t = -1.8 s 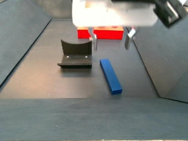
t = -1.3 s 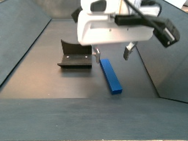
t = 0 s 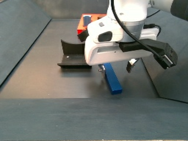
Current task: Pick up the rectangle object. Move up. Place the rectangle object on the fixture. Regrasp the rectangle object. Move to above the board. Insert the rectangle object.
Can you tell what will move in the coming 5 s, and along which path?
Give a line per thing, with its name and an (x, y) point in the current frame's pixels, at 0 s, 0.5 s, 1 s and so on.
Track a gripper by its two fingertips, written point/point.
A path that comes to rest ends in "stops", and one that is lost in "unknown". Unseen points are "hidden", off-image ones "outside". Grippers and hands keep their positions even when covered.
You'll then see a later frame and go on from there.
blue rectangular bar: (111, 76) (111, 76) (111, 76) (111, 76) (118, 74) (118, 73) (118, 69) (119, 61) (121, 52) (123, 43) (117, 28)
gripper: (105, 75)/(126, 71) (105, 78)/(126, 74) (106, 81)/(127, 77) (107, 82)/(128, 78) (113, 81)/(123, 79) (115, 82)/(124, 80) (114, 77)/(124, 75) (115, 69)/(126, 68) (116, 62)/(127, 60) (118, 52)/(130, 51) (121, 39)/(134, 38)

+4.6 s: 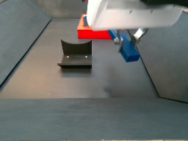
blue rectangular bar: (124, 41) (115, 24) (106, 7) (95, 4) (85, 3) (77, 5) (75, 7) (76, 13) (77, 24) (76, 40) (76, 45)
gripper: (118, 50)/(130, 48) (121, 36)/(134, 35) (101, 18)/(114, 19) (87, 10)/(100, 11) (76, 8)/(89, 9) (70, 14)/(82, 15) (70, 13)/(81, 13) (70, 14)/(81, 14) (71, 33)/(81, 33) (72, 48)/(81, 48) (64, 43)/(85, 43)

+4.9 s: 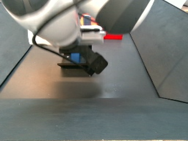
gripper: (65, 45)/(85, 45) (62, 32)/(85, 31) (59, 11)/(83, 10) outside outside outside outside outside outside (64, 20)/(87, 18) (66, 34)/(87, 33)

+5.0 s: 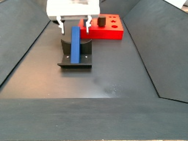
blue rectangular bar: (76, 45) (75, 40) (70, 23) (65, 6) (60, 1) hidden hidden hidden hidden (95, 0) (94, 1)
gripper: (66, 34)/(87, 33) (70, 31)/(80, 31) (65, 14)/(75, 13) outside outside outside outside outside outside outside outside

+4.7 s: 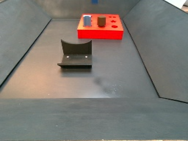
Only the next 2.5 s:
blue rectangular bar: (95, 0) (93, 1) (91, 2) (88, 3) (90, 4) (91, 8)
gripper: outside outside outside outside outside (87, 0)/(93, 0)

